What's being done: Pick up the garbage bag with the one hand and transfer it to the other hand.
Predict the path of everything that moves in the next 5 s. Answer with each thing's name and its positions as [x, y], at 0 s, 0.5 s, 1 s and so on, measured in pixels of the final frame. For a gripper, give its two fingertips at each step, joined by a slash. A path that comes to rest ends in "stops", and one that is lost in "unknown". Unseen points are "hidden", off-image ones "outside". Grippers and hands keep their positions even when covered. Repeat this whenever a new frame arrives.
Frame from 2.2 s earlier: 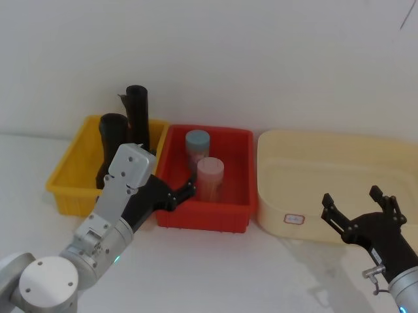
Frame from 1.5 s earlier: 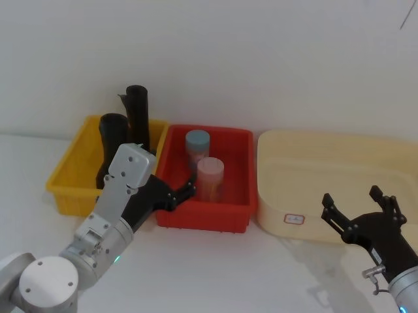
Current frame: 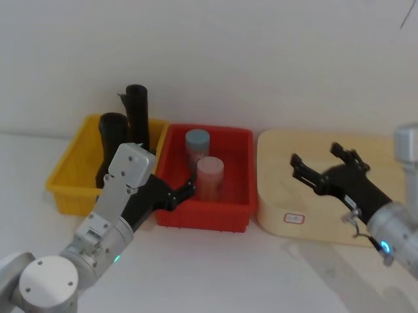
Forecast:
pink-lidded toothpick jar: [210, 179] [210, 179] [210, 179] [210, 179] [210, 179] [210, 179] [210, 179] [211, 178] [211, 177] [240, 160] [268, 142]
robot's right gripper: [295, 156]/[334, 144] [240, 130]/[274, 116] [199, 131]/[229, 116] [183, 151]/[212, 134] [184, 165]/[211, 147] [193, 170]/[220, 153] [194, 176]/[220, 158] [196, 175]/[215, 162] [197, 174]/[214, 161] [209, 148]/[227, 136] [240, 127]/[262, 113]

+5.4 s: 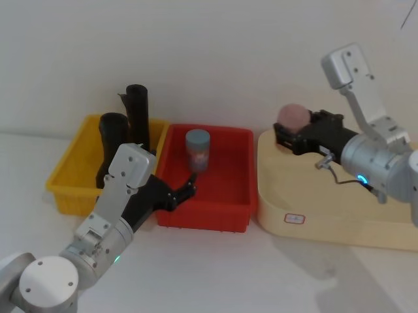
pink-lidded toothpick jar: [291, 128] [325, 165] [343, 184] stops
black garbage bag roll: [114, 153] [114, 153] [114, 153] [114, 153] [114, 153] [114, 153] [114, 153] [114, 153] [114, 153] [119, 153] [123, 153]
robot's left gripper: [157, 154]/[196, 178] [157, 154]/[196, 178] [157, 154]/[196, 178] [145, 119]/[187, 143] [93, 105]/[138, 126] [70, 146]/[113, 160] [87, 158]/[125, 170] [97, 154]/[134, 165] [106, 152]/[142, 164] [116, 151]/[143, 160] [122, 152]/[140, 158]
robot's right gripper: [275, 124]/[300, 111] [315, 141]/[343, 129] [325, 153]/[365, 137] [331, 156]/[371, 140] stops

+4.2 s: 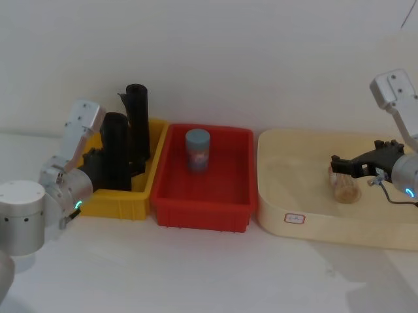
black garbage bag roll: [114, 153] [122, 153] [123, 153] [126, 152] [135, 141] [153, 114] [173, 88] [203, 74] [217, 70] [222, 69] [222, 68]
robot's left gripper: [110, 151]/[144, 163] [120, 152]/[141, 159] [123, 152]/[140, 158] [124, 152]/[140, 158] [136, 142]/[151, 148] [157, 114]/[172, 120] [176, 88]/[188, 96] [211, 77]/[222, 85] [226, 73]/[236, 82] [229, 72]/[239, 81] [230, 71]/[240, 81]
robot's right gripper: [332, 157]/[372, 141] [332, 157]/[372, 141] [332, 157]/[372, 141] [332, 157]/[372, 141] [332, 157]/[372, 141] [332, 152]/[372, 136] [328, 117]/[367, 96] [312, 74]/[350, 48] [288, 41]/[324, 18] [273, 28]/[305, 13] [255, 36]/[284, 19]

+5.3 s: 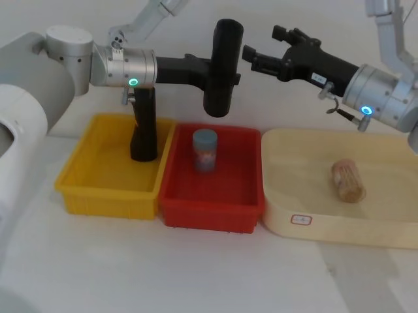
robot's right gripper: [244, 46]/[273, 26] [230, 56]/[258, 34] [223, 54]/[249, 33] [215, 47]/[241, 28] [211, 48]/[236, 29] [207, 47]/[233, 27] [203, 39]/[227, 16] [202, 39]/[226, 16] [203, 41]/[228, 19] stops

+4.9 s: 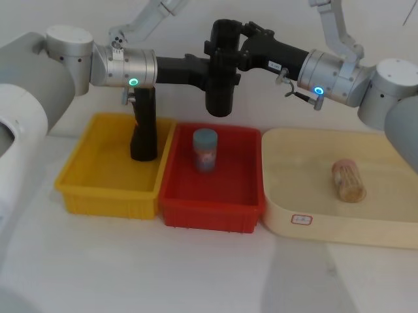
robot's left gripper: [231, 71]/[240, 81] [230, 71]/[240, 81] [231, 71]/[240, 81] [230, 71]/[240, 81] [228, 70]/[238, 79] [225, 67]/[235, 77] stops
robot's right gripper: [205, 41]/[230, 20] [205, 42]/[230, 21] [205, 41]/[230, 21] [205, 41]/[230, 21] [207, 40]/[233, 19] [209, 46]/[234, 24] [202, 48]/[226, 25] [198, 43]/[221, 19] [193, 54]/[216, 30] [193, 59]/[216, 35] [194, 60]/[216, 36]

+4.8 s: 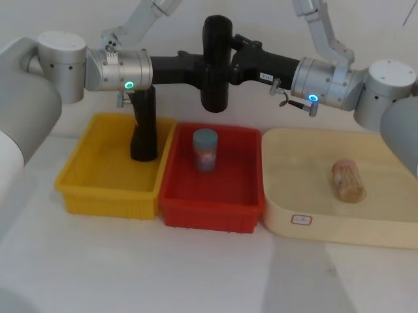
robot's right gripper: [193, 60]/[216, 36] [194, 60]/[216, 36] [196, 56]/[219, 32] [208, 32]/[233, 10] [201, 34]/[225, 12] [199, 35]/[222, 12] [199, 35]/[222, 12] [199, 36]/[222, 12] [199, 35]/[222, 12] [199, 35]/[222, 12] [203, 30]/[216, 17]

